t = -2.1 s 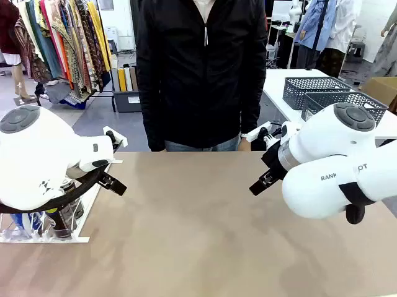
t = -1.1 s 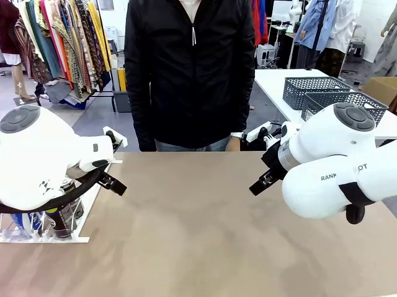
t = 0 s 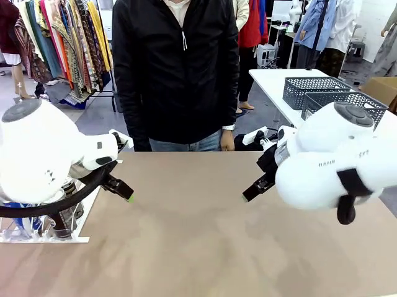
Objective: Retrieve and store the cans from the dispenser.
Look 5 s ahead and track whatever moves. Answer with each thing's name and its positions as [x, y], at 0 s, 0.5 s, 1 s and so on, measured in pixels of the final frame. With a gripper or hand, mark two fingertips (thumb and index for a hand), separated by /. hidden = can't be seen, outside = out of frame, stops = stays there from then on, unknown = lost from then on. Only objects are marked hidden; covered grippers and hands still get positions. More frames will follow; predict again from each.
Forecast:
gray perforated plastic basket: [345, 113] [345, 113] [345, 113] [348, 124] [353, 138] [318, 172] [310, 191] stops
hand on the left: outside [190, 161]/[185, 168] [266, 141]/[263, 149] [296, 129]/[298, 139] [309, 121]/[316, 132] [272, 132]/[270, 145] [264, 144]/[260, 160] [209, 149]/[206, 162] outside outside outside
hand on the right: [222, 148]/[226, 154] [239, 148]/[246, 151] [284, 106]/[287, 114] [310, 101]/[315, 106] [329, 108]/[338, 107] [314, 132]/[325, 134] [311, 147]/[319, 147] [268, 144]/[273, 152] [238, 153]/[241, 160] [235, 157]/[238, 165] [235, 156]/[238, 163]
robot's left gripper: [132, 198]/[112, 187] [115, 132]/[100, 144] outside outside outside outside [5, 155]/outside outside [6, 170]/outside [25, 189]/outside [31, 201]/outside
robot's right gripper: [264, 187]/[244, 198] [291, 167]/[279, 156] [395, 126]/outside outside outside stops

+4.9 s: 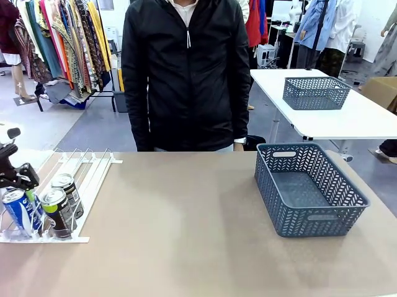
blue Pocari Sweat can: [22, 212] [22, 212] [20, 213] [19, 208] [13, 191] hidden [12, 159] [87, 174] [190, 197] [195, 204] [195, 208]
blue Pocari Sweat can: [25, 199] [25, 199] [25, 199] [25, 200] [21, 206] [15, 215] stops
hand on the right: [234, 157]/[238, 165] [237, 152]/[241, 159] [238, 150]/[242, 156] [228, 152]/[233, 160] [246, 151]/[250, 158] [256, 143]/[261, 149] [245, 147]/[249, 154] [241, 149]/[245, 156] stops
robot's left gripper: [30, 200]/outside [31, 199]/outside [30, 204]/[5, 211] [30, 203]/[6, 210] [5, 167]/outside outside outside [108, 150]/[86, 149] [200, 194]/[182, 189] [206, 204]/[188, 197] [211, 201]/[185, 192]

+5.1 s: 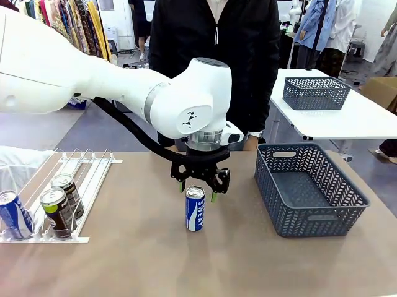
blue Pocari Sweat can: [195, 209] [195, 209] [195, 209] [195, 209] [241, 187] [301, 161] [300, 167] stops
hand on the left: [179, 157]/[174, 165] [183, 149]/[180, 158] [196, 141]/[193, 151] [202, 173]/[197, 184] [252, 169]/[247, 182] [313, 144]/[308, 155] [283, 139]/[279, 151] [196, 150]/[192, 156] [193, 154]/[188, 162] [196, 161]/[191, 168] [193, 158]/[188, 166]
hand on the right: [243, 151]/[247, 158] [243, 151]/[247, 158] [244, 150]/[248, 157] [248, 148]/[252, 152] [251, 147]/[256, 151] [255, 147]/[260, 152] [261, 148]/[265, 154] [266, 150]/[270, 157] [266, 151]/[269, 158] [267, 153]/[270, 160] [263, 150]/[266, 157]
robot's left gripper: [213, 200]/[184, 189] [200, 171]/[168, 164] [65, 119]/[40, 137] outside outside outside outside outside outside [4, 188]/outside [29, 203]/outside

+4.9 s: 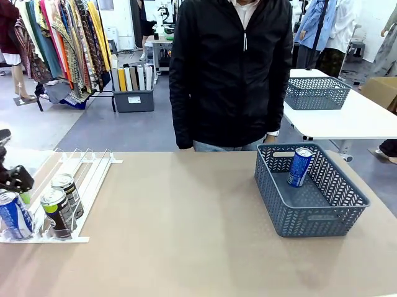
blue Pocari Sweat can: [15, 215] [15, 215] [15, 215] [14, 212] [9, 197] hidden hidden hidden [146, 166] [175, 189] [198, 208]
hand on the left: [195, 158]/[190, 166] [187, 155]/[182, 163] [179, 158]/[174, 166] outside outside [172, 161]/[167, 169] [173, 161]/[168, 168] [173, 160]/[168, 168] [174, 159]/[169, 167] [174, 159]/[169, 167] [176, 158]/[172, 165]
hand on the right: [264, 150]/[267, 157] [259, 148]/[263, 156] [247, 152]/[251, 160] [238, 153]/[242, 161] stops
robot's left gripper: [25, 202]/outside [31, 205]/outside [28, 206]/outside [24, 207]/[1, 212] [16, 190]/outside outside outside [63, 132]/[41, 136] [177, 172]/[159, 170] [209, 209]/[192, 201] [208, 207]/[192, 199]

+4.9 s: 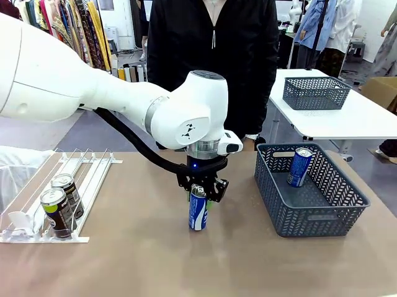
blue Pocari Sweat can: [198, 208] [198, 209] [197, 209] [197, 209] [250, 153] [269, 163] [276, 166] stops
hand on the left: [174, 160]/[169, 168] [186, 149]/[183, 156] [198, 139]/[197, 144] [208, 185]/[205, 196] [256, 124]/[247, 136] [281, 144]/[276, 153] [244, 150]/[239, 157] [192, 154]/[187, 162] [196, 155]/[191, 163] [209, 148]/[205, 156] [257, 145]/[250, 162]
hand on the right: [240, 153]/[244, 160] [240, 153]/[243, 160] [239, 152]/[243, 160] [244, 149]/[248, 155] [247, 146]/[252, 152] [253, 146]/[257, 153] [258, 148]/[262, 154] [262, 148]/[266, 155] [265, 150]/[269, 157] [272, 142]/[276, 148] [306, 144]/[313, 148]
robot's left gripper: [208, 207]/[192, 199] [212, 199]/[188, 189] [177, 142]/[148, 139] [34, 114]/[23, 138] outside outside outside [45, 156]/[12, 164] [57, 181]/[24, 175] [56, 179]/[22, 174] [62, 201]/[29, 198]

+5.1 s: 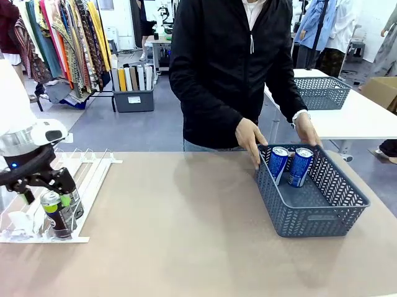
gray perforated plastic basket: [310, 191] [330, 164] [338, 133] [342, 113] [344, 112] stops
blue Pocari Sweat can: [300, 167] [311, 147] [319, 123] [324, 108] [326, 106] stops
blue Pocari Sweat can: [276, 166] [294, 149] [311, 126] [323, 111] [326, 110] stops
black can with green band: [59, 213] [59, 213] [59, 213] [54, 207] [45, 191] [25, 162] [14, 151] [23, 152] [114, 169] [199, 193] [210, 198]
black can with silver top: [68, 196] [68, 196] [68, 196] [68, 197] [68, 199] [62, 209] [58, 215] stops
hand on the left: [267, 144]/[259, 163] [286, 137]/[289, 150] [316, 123]/[317, 132] [307, 123]/[304, 131] [237, 149]/[233, 156] [197, 154]/[193, 162] [191, 155]/[187, 163] [191, 157]/[186, 165] [199, 158]/[194, 166] [247, 131]/[243, 139] [283, 99]/[280, 107]
hand on the right: [313, 144]/[321, 148] [308, 129]/[314, 126] [305, 109]/[309, 110] [294, 108]/[297, 113] [269, 137]/[274, 143] [262, 151]/[266, 158] [265, 153]/[269, 160] [262, 151]/[266, 157] [253, 148]/[258, 151] [265, 118]/[270, 117] [277, 86]/[282, 80]
robot's left gripper: [66, 203]/[34, 201] [76, 204]/[44, 204] [75, 203]/[46, 203] [69, 203]/[48, 203] [65, 196]/[43, 195] [30, 141]/[6, 140] outside [10, 136]/outside [123, 146]/[105, 143] [215, 188]/[200, 178] [220, 200]/[205, 189]

